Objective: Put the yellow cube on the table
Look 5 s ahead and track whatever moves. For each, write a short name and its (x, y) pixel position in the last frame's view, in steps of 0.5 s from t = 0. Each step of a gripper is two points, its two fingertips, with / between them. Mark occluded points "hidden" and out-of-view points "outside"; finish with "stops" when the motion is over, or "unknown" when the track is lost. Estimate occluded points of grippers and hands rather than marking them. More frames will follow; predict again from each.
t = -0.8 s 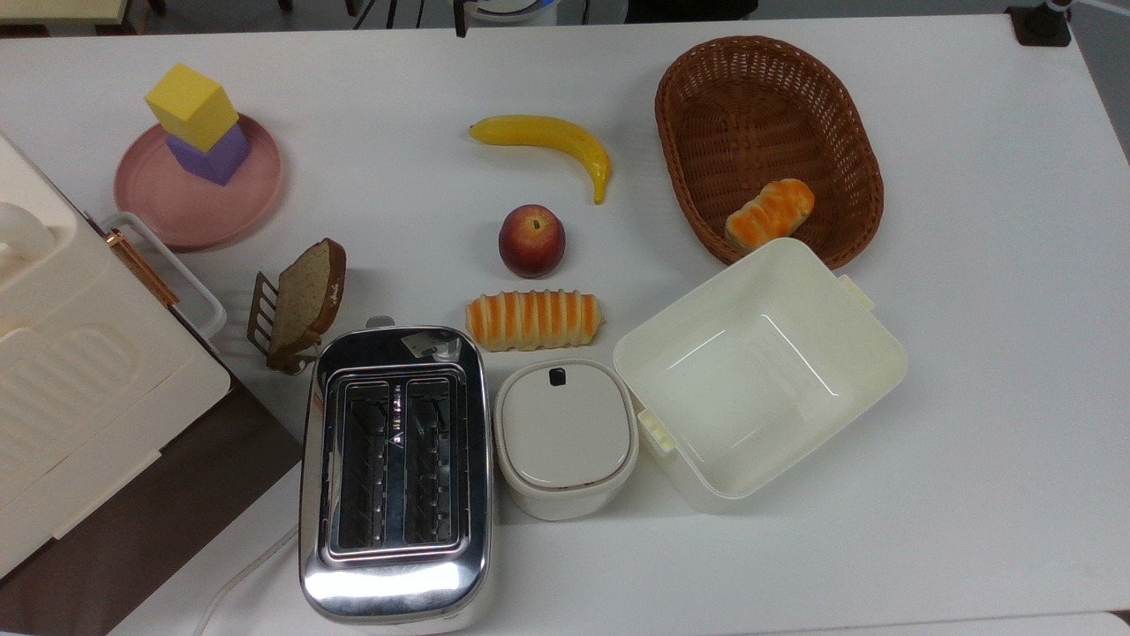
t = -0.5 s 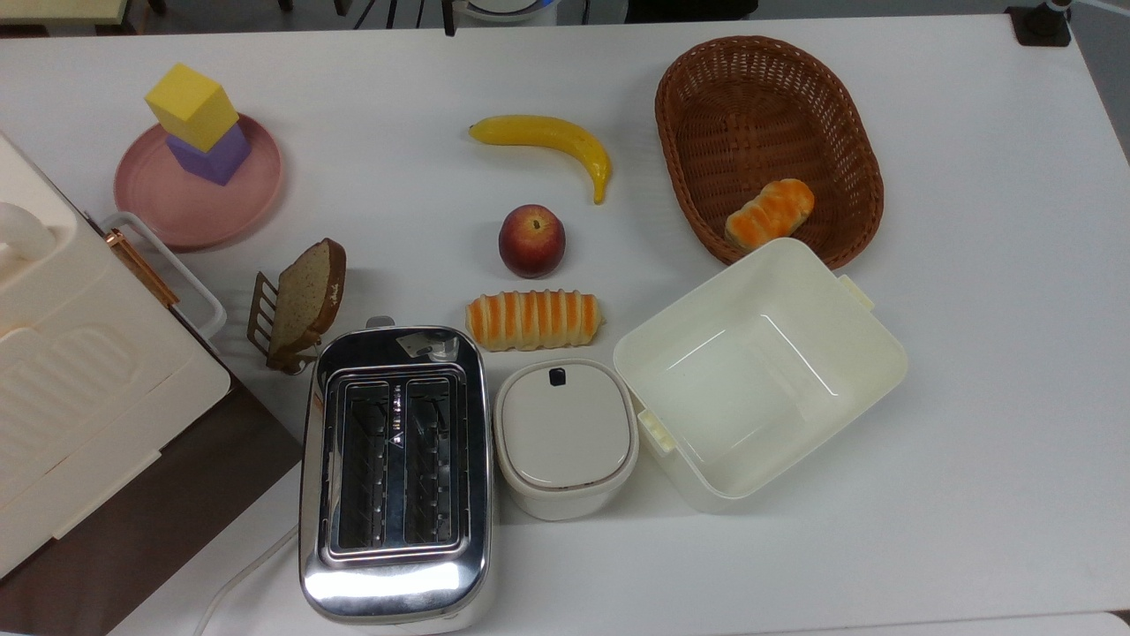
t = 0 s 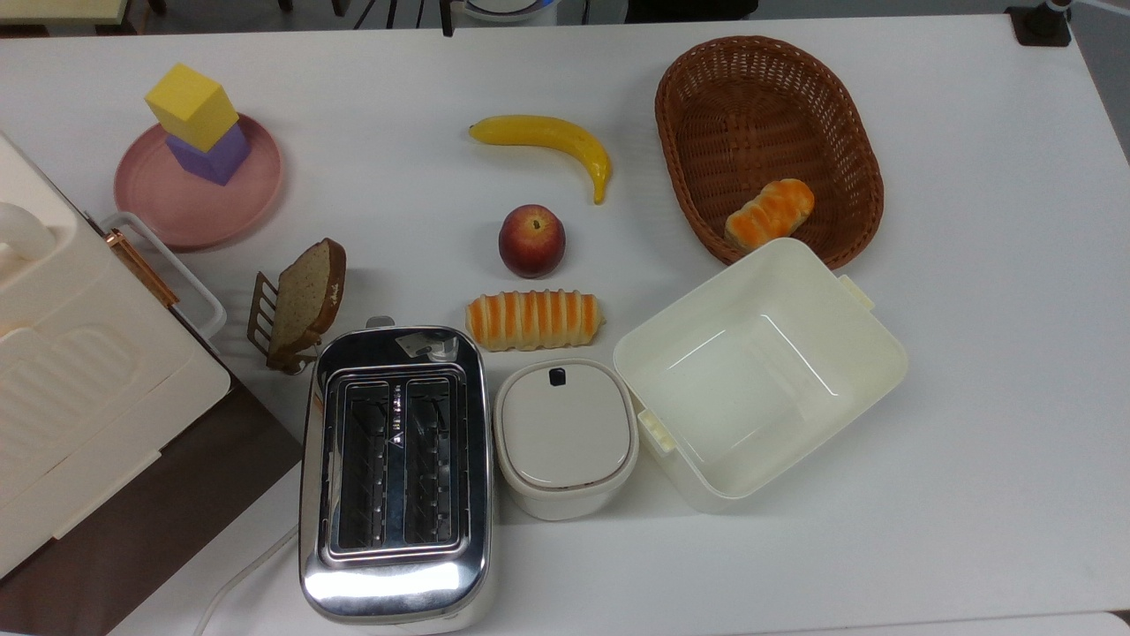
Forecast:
yellow cube: (192, 108) (192, 108) (192, 108) (192, 108) (192, 108) (192, 108) (192, 109) (207, 118) (275, 148) (357, 196) (349, 234)
gripper: (345, 10)/(443, 28) outside/(296, 8) (156, 84)/(219, 121) (142, 69)/(199, 107) (146, 66)/(204, 101) (150, 73)/(209, 107) (162, 88)/(218, 118) (171, 100)/(211, 119) (252, 135)/(296, 151) (337, 172)/(386, 185) (332, 174)/(411, 194)

